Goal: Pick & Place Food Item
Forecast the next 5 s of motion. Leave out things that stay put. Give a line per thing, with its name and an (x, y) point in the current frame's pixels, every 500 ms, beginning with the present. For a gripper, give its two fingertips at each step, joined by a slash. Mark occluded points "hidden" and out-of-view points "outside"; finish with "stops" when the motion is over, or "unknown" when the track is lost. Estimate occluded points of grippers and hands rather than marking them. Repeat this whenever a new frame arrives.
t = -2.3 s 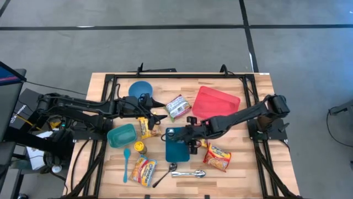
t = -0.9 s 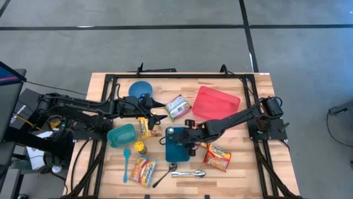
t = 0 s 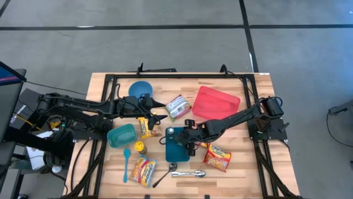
robot's left gripper: (165, 106)/(168, 115) (165, 106)/(168, 115) (165, 106)/(168, 115) (165, 106)/(168, 115) (165, 106)/(168, 115) (165, 106)/(168, 115) (165, 106)/(167, 115) (165, 106)/(167, 116) (165, 106)/(167, 116) (165, 106)/(167, 115) (168, 119)/(167, 130)
robot's right gripper: (181, 143)/(181, 136) (180, 143)/(181, 136) (183, 141)/(183, 137) (183, 136)/(183, 136) (180, 137)/(180, 137) (181, 135)/(181, 135) (179, 138)/(179, 138) (184, 133)/(184, 133) (192, 125)/(192, 125) (193, 121)/(193, 121) (193, 121)/(193, 121)

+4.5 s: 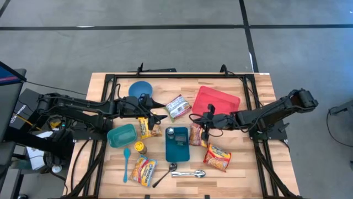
robot's left gripper: (165, 106)/(167, 115) (168, 119)/(167, 130) (164, 129)/(160, 141) (160, 126)/(159, 139) (156, 120)/(158, 133) (156, 121)/(159, 134) (151, 132)/(153, 141) (140, 136)/(143, 141) (137, 138)/(139, 142) (143, 143)/(144, 145) (147, 149)/(147, 149)

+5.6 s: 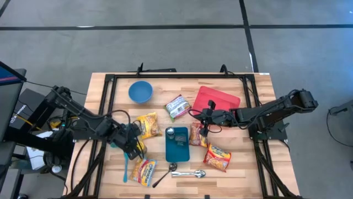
robot's left gripper: (137, 145)/(137, 145) (139, 149)/(140, 149) (139, 148)/(139, 148) (140, 147)/(140, 147) (139, 143)/(142, 148) (138, 140)/(143, 150) (138, 141)/(143, 151) (138, 143)/(143, 152) (139, 141)/(143, 150) (139, 144)/(143, 152) (138, 146)/(142, 154)

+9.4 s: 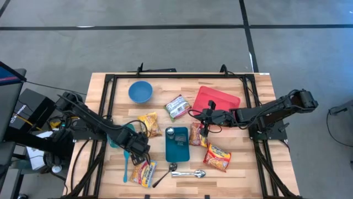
yellow-lidded spice jar: (140, 148) (147, 144) (157, 140) (167, 139) (173, 140) (173, 142) (173, 145) stops
robot's left gripper: (136, 147)/(139, 154) (141, 140)/(144, 148) (157, 137)/(156, 147) (169, 135)/(169, 143) (171, 136)/(171, 144) (172, 138)/(172, 146) (171, 140)/(172, 149) stops

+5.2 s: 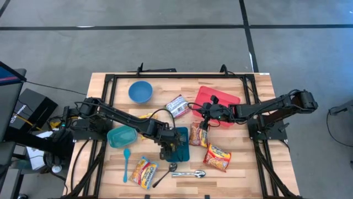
robot's left gripper: (170, 141)/(171, 149) (171, 141)/(171, 150) (172, 140)/(173, 151) (173, 140)/(173, 151) (173, 135)/(173, 147) (164, 125)/(165, 137) (162, 122)/(162, 133) (164, 121)/(164, 133) stops
robot's right gripper: (196, 110)/(196, 110) (196, 110)/(196, 110) (196, 110)/(196, 110) (197, 110)/(197, 110) (197, 110)/(197, 110) (197, 111)/(197, 111) (199, 115)/(199, 115) (206, 118)/(206, 118) (211, 129)/(211, 129) (217, 137)/(217, 137) (217, 132)/(217, 132)

